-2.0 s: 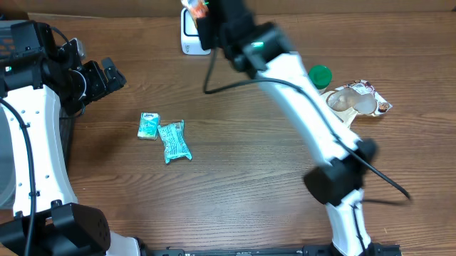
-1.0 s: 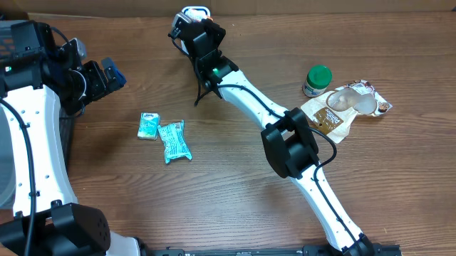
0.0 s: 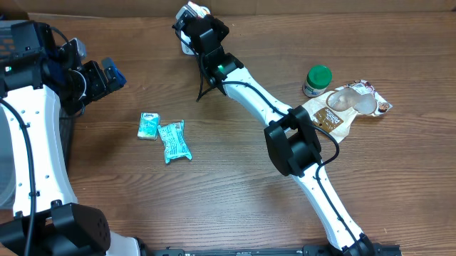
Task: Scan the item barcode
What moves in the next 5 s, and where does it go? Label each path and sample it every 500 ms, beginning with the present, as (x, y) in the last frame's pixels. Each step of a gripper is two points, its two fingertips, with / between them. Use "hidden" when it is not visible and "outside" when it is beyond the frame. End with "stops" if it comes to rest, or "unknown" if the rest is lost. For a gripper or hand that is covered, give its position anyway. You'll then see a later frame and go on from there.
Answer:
small orange packet: (199, 14) (210, 15) (275, 29) (334, 68) (302, 97) (289, 109) hidden (289, 109) stops
robot's right gripper: (209, 19)/(209, 19) (218, 30)/(218, 30) (315, 44)/(315, 44) (349, 84)/(349, 84) (326, 101)/(339, 110) (305, 82)/(319, 88) (216, 106)/(229, 107) (181, 138)/(193, 138) (183, 146)/(193, 146) (177, 153)/(187, 152) (188, 156)/(188, 156)

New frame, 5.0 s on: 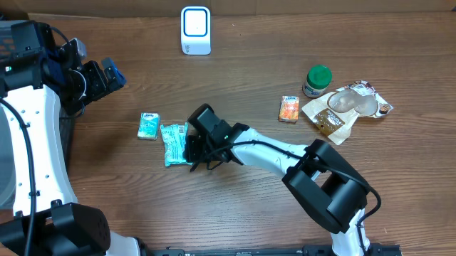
large teal pouch: (176, 144) (190, 143) (195, 144) (195, 145) (196, 145) (196, 144) (197, 145) (187, 146) (204, 129) (228, 107) (242, 100)
robot's right gripper: (188, 156)/(188, 156) (206, 142)/(212, 137) (190, 127)/(195, 126) (188, 165)/(193, 164) (206, 158)/(213, 157) (220, 113)/(234, 112) (203, 143)/(216, 142) (196, 148)/(198, 148) (213, 137)/(214, 137) (244, 105)/(244, 105) (256, 104)/(256, 104)

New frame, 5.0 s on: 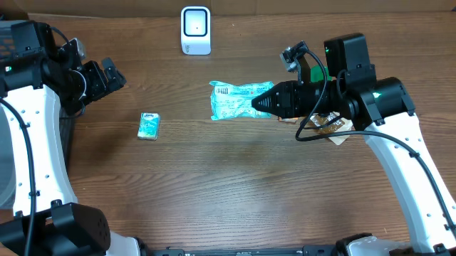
large teal pouch: (242, 100) (249, 78) (214, 3) (210, 5) (206, 7) (203, 10) (201, 13) (199, 15) hidden (306, 44) (320, 78)
robot's right gripper: (256, 104)/(256, 104) (261, 81)/(261, 81) (228, 1)/(228, 1) (217, 9)/(217, 9) (212, 6)/(212, 6) (208, 6)/(208, 6) (205, 14)/(205, 14) (205, 13)/(205, 13) outside (335, 58)/(335, 58) (327, 88)/(327, 88)

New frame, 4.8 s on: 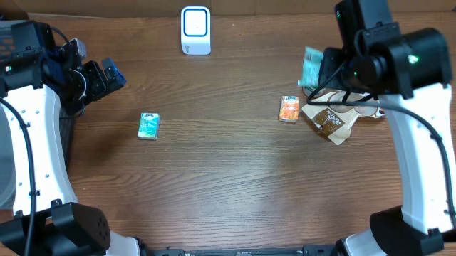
small orange packet: (289, 109) (289, 109) (289, 109) (268, 105) stops
large teal pouch: (318, 69) (321, 91) (321, 107) (301, 114) stops
robot's left gripper: (93, 98)/(124, 80) (93, 98)/(124, 80) (93, 98)/(124, 80) (93, 98)/(124, 80) (93, 98)/(124, 80) (92, 96)/(124, 78) (108, 91)/(116, 86) (123, 110)/(123, 110) (130, 121)/(131, 121) (142, 117)/(142, 117) (169, 116)/(169, 116)
robot's right gripper: (335, 79)/(335, 79) (327, 99)/(327, 99) (328, 109)/(333, 110) (324, 106)/(340, 110) (267, 97)/(285, 96) (237, 99)/(254, 100) (264, 93)/(283, 98) (266, 92)/(287, 97) (265, 97)/(286, 101) stops

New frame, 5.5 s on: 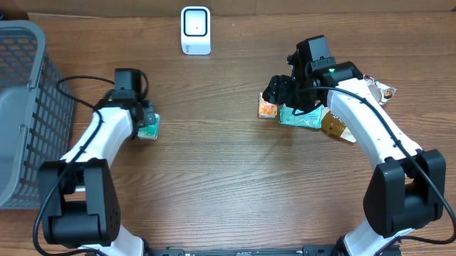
small teal tissue pack: (149, 126) (156, 127) (184, 133) (193, 137) (193, 138) (193, 138) (193, 138) (193, 138) (193, 139) (186, 140) (204, 139)
robot's left gripper: (138, 116)/(138, 116) (144, 121)/(144, 121) (181, 121)/(181, 121) (176, 123)/(176, 123) (131, 86)/(148, 82) (105, 88)/(139, 82) stops
robot's right gripper: (265, 97)/(286, 102) (265, 97)/(286, 101) (261, 96)/(282, 100) (255, 97)/(276, 101) (244, 112)/(269, 112) (232, 109)/(256, 110) (216, 107)/(233, 110) (205, 130)/(215, 133) (202, 136)/(209, 138) (199, 136)/(199, 136) (218, 127)/(218, 127)

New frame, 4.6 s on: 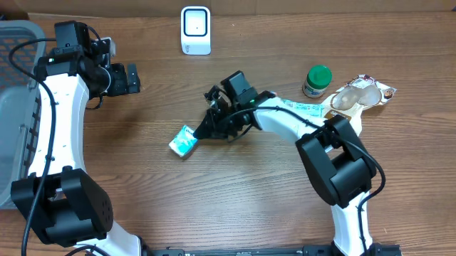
small teal tissue pack: (184, 141) (209, 139) (216, 149) (217, 150) (219, 149) (222, 147) (222, 146) (216, 147) (211, 147) (208, 138) (219, 134)
robot's right gripper: (197, 136)/(197, 136) (221, 132)/(221, 132) (224, 137)/(224, 137) (225, 135)/(225, 135) (225, 139)/(225, 139) (220, 136)/(234, 127) (226, 140)/(240, 137) (223, 148)/(230, 147) (218, 145)/(218, 145) (212, 130)/(212, 130) (222, 129)/(222, 129)

